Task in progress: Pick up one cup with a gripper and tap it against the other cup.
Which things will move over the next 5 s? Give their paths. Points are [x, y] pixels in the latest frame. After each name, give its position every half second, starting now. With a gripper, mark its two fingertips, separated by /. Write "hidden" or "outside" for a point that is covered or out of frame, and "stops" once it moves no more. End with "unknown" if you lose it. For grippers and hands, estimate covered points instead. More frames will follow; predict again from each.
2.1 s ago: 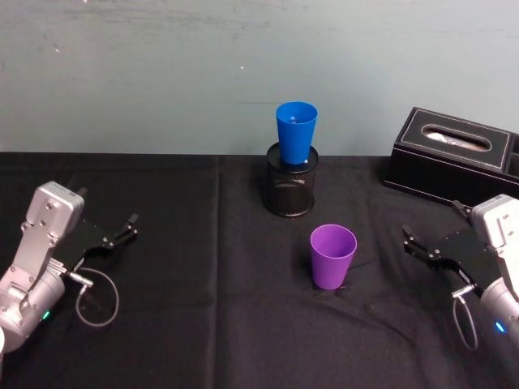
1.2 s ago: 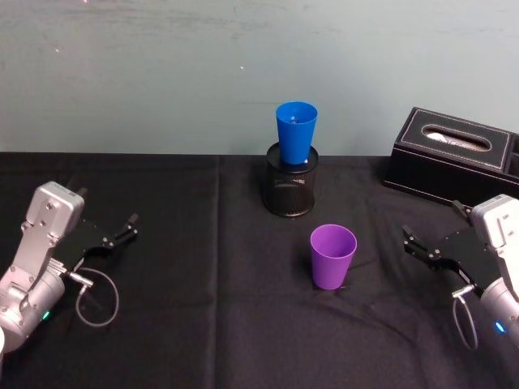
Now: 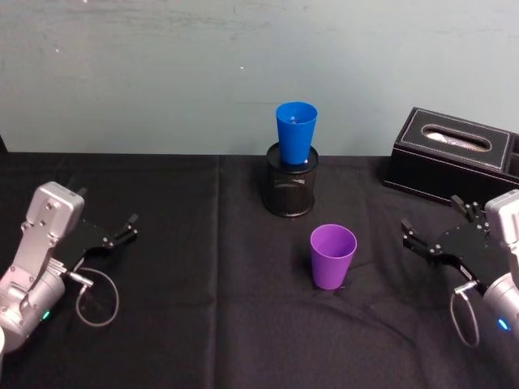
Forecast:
robot's right gripper: [405, 226]/[451, 203] [382, 233]/[424, 211] [351, 256]/[390, 231] [329, 268]/[366, 241] [314, 272]/[348, 243] [314, 265]/[349, 237] [310, 260]/[343, 232] [310, 260]/[343, 233] [313, 256]/[339, 235] stops

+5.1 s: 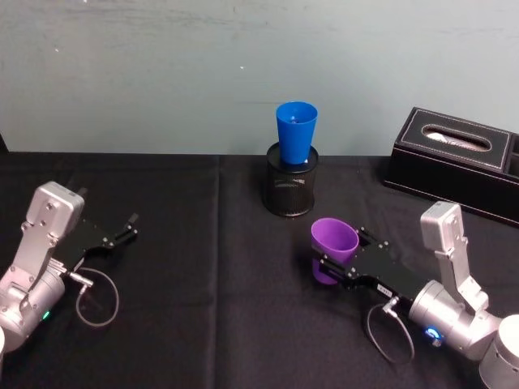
purple plastic cup: [333, 250] [345, 222] [361, 197] [362, 195] [362, 195] [362, 195] [362, 195] [359, 189] [350, 173] [342, 158] [335, 148]
robot's right gripper: [314, 251]/[339, 231] [326, 222]/[354, 203] [340, 195]/[371, 179] [340, 194]/[371, 178] [340, 194]/[371, 178] [340, 194]/[371, 178] [340, 194]/[371, 178] [339, 190]/[369, 175] [331, 170]/[360, 157] [322, 155]/[351, 141] [314, 144]/[343, 130]

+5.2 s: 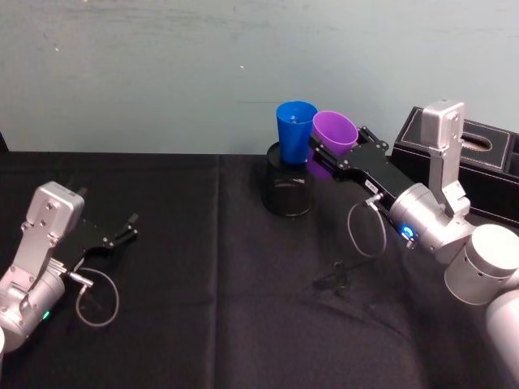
purple plastic cup: [332, 143] [326, 139] [323, 135] [321, 133] [320, 133] [323, 137] [326, 141] [329, 146] stops
robot's right gripper: [312, 141]/[340, 127] [306, 136]/[335, 122] [303, 133]/[331, 120] [303, 131]/[330, 117] [301, 132]/[329, 117] [302, 132]/[330, 118] [306, 137]/[333, 122] [309, 145]/[337, 129] stops

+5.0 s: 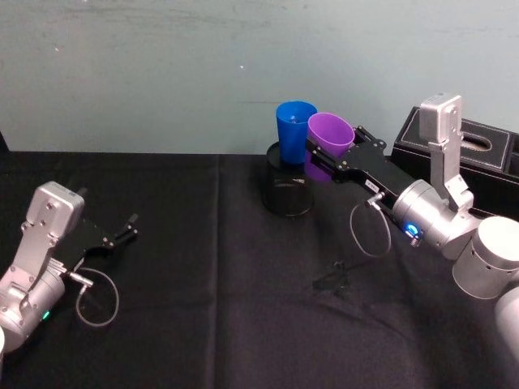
purple plastic cup: [328, 145] [328, 145] [328, 145] [328, 145] [332, 151] [340, 170] [344, 183] [350, 199] [346, 216] [339, 232] [332, 243]
robot's right gripper: [308, 144]/[336, 129] [308, 144]/[336, 129] [308, 144]/[336, 129] [308, 144]/[336, 129] [312, 148]/[340, 133] [320, 170]/[347, 154] [324, 183]/[351, 167] [330, 198]/[357, 181] [325, 217]/[351, 198] [320, 234]/[345, 214] [311, 247]/[334, 226]

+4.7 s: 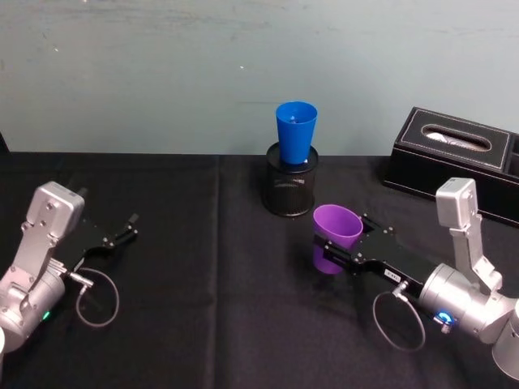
purple plastic cup: [337, 237] [328, 246] [330, 245] [332, 249] [336, 255] [333, 252] [331, 254] stops
robot's right gripper: [317, 238]/[341, 218] [309, 249]/[333, 227] [311, 247]/[334, 226] [314, 251]/[337, 229] [317, 259]/[341, 236] [315, 256]/[338, 233] [311, 257]/[334, 235] stops

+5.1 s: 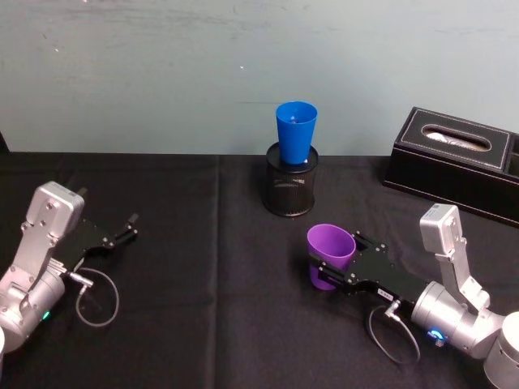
robot's right gripper: [312, 259]/[335, 237] [311, 260]/[336, 236] [308, 264]/[340, 233] [307, 262]/[338, 231] [307, 256]/[338, 224] [306, 244]/[339, 212] [305, 242]/[339, 209] [306, 242]/[340, 209] [321, 231]/[357, 203] [337, 222]/[376, 198] [355, 217]/[397, 199]

